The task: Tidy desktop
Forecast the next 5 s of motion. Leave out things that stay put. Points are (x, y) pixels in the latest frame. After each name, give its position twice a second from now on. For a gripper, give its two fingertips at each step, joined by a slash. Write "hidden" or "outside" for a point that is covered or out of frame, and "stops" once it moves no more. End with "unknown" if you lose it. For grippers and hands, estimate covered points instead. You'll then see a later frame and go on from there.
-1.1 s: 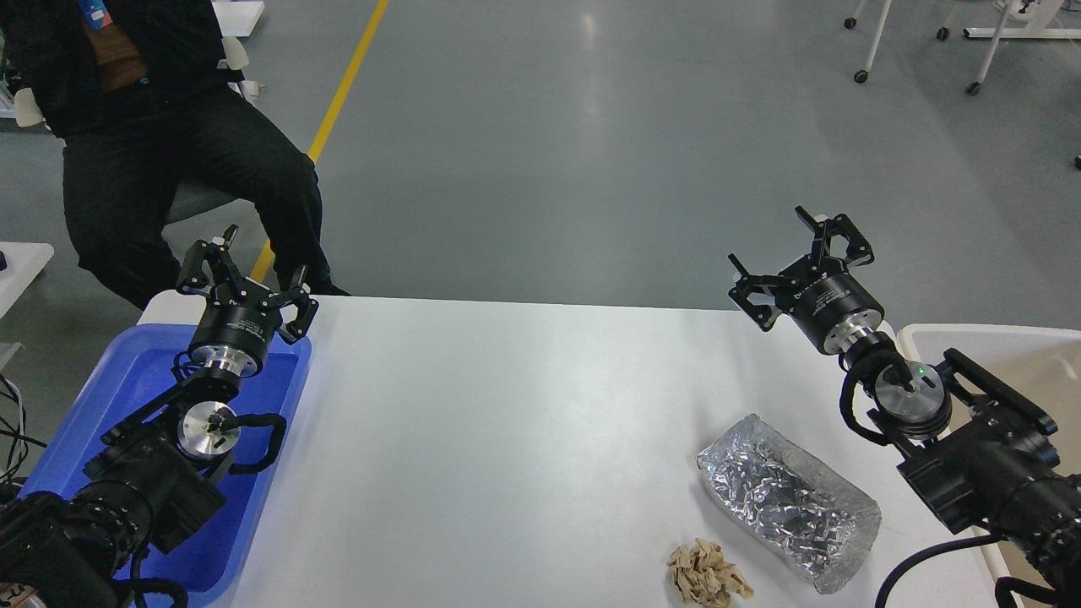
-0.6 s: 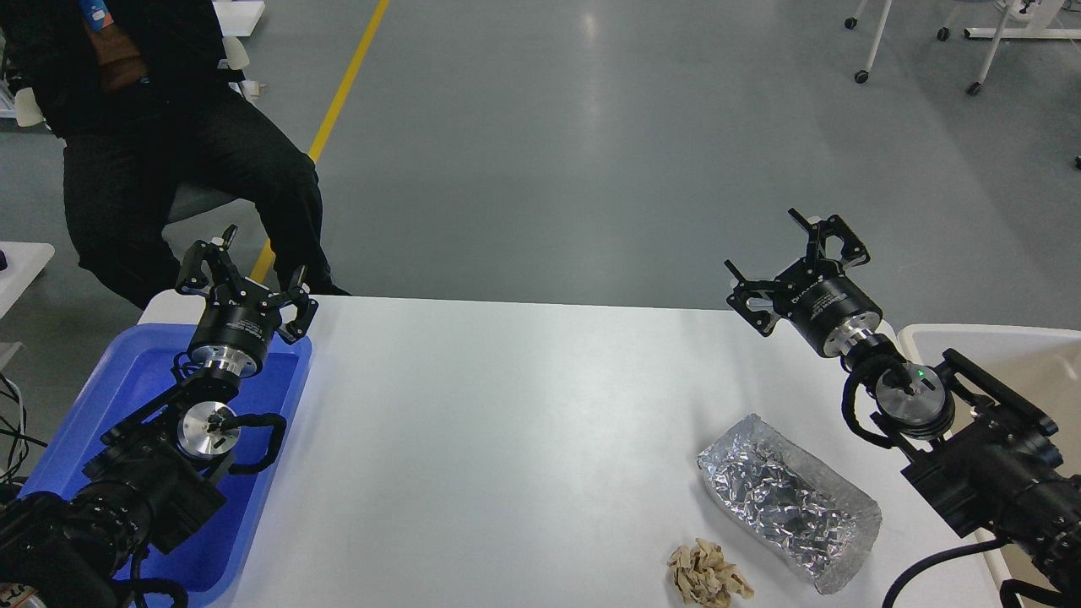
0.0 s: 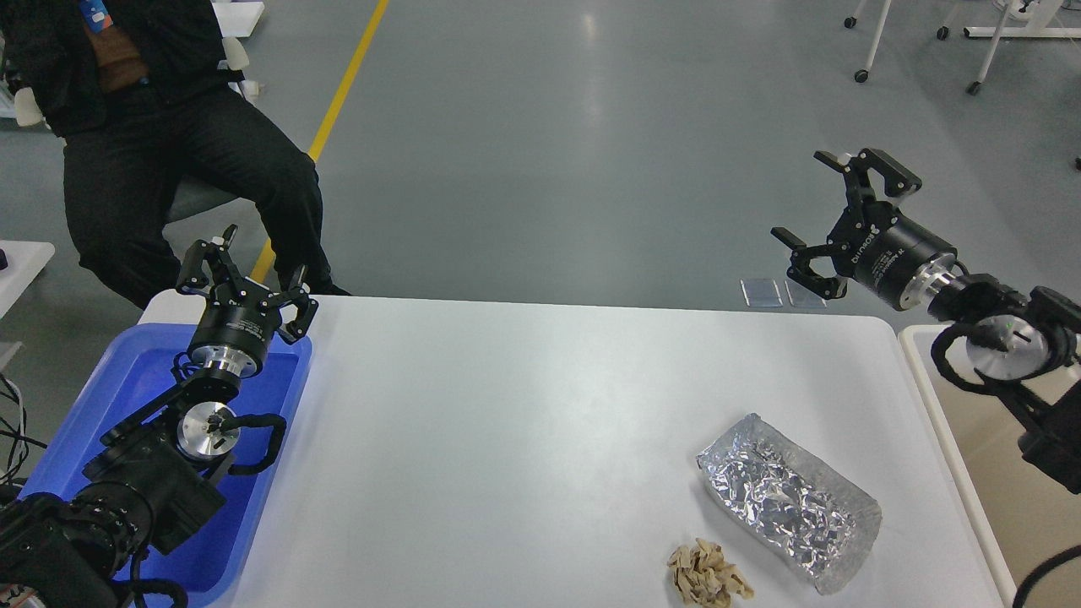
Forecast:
crumpled aluminum foil tray: (789, 502) (789, 502) (789, 502) (789, 502) (789, 502) (789, 502) (789, 502) (789, 502) (789, 504) (801, 518) (842, 489)
robot's right gripper: (828, 150)/(784, 217) (820, 264)/(846, 313) (878, 397)/(937, 420) (896, 478)/(962, 496) (869, 494)/(932, 518) (842, 506)/(902, 533) (828, 515)/(886, 541) (824, 522)/(863, 539) (841, 537)/(841, 537) (859, 537)/(859, 537) (899, 506)/(899, 506)

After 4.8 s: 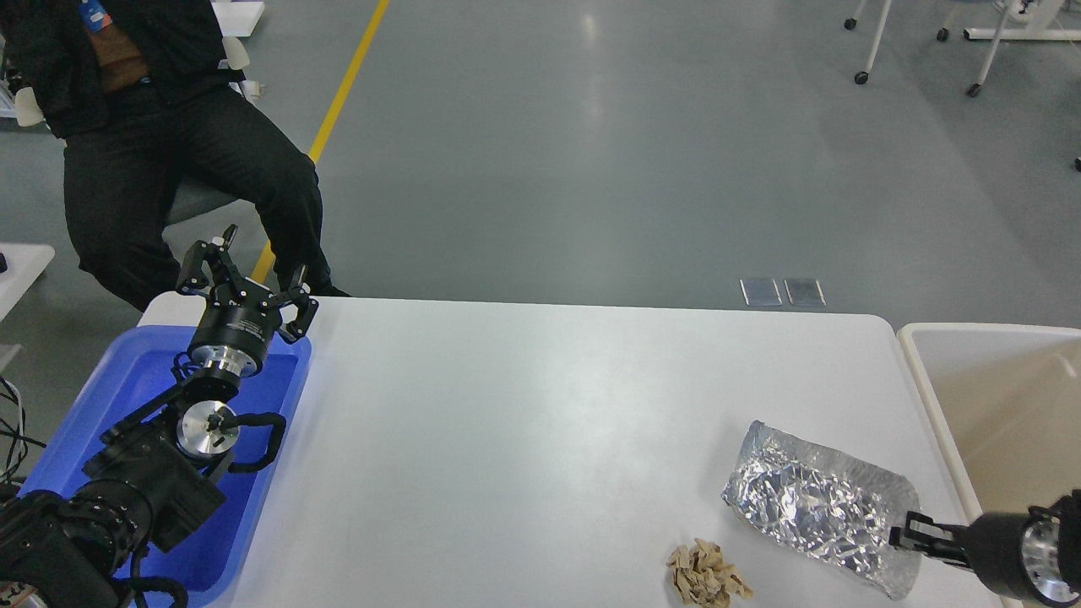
crumpled aluminum foil tray: (823, 508) (885, 448) (941, 389) (1008, 329) (1059, 308) (1074, 351) (1051, 397) (1012, 439) hidden hidden hidden
robot's right gripper: (881, 523)/(881, 523) (952, 457)/(952, 457) (1010, 404)/(1010, 404) outside outside outside outside outside outside outside (1013, 173)/(943, 228)

